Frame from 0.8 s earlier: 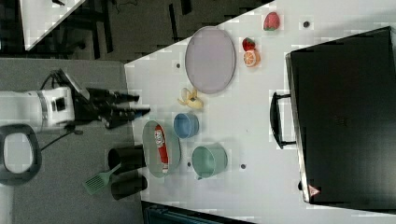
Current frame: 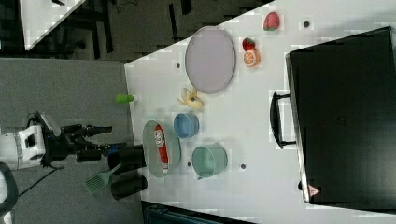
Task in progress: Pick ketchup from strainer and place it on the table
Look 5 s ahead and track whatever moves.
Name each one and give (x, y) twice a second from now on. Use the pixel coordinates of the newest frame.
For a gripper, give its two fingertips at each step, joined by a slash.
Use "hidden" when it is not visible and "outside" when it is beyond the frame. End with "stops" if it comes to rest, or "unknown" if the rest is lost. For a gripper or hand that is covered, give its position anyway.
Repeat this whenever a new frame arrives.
red ketchup bottle: (161, 147) (161, 147) (161, 147) (161, 147) (161, 147) (161, 144) (154, 137) (143, 126) (131, 116) (169, 118) (206, 120)
robot gripper: (126, 145)/(112, 129) (129, 145)/(119, 137) (133, 144)/(125, 145) (152, 146)/(152, 150) (164, 148)/(166, 152) (165, 146)/(167, 149) (159, 140)/(161, 142) (148, 131)/(150, 133) (137, 122)/(140, 124) (175, 126)/(174, 130) (212, 130)/(207, 135)

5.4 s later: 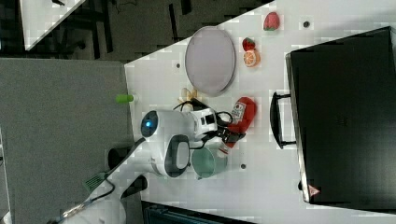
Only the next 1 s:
robot gripper: (244, 134)/(237, 139) (207, 130)/(195, 124) (170, 125)/(154, 109)

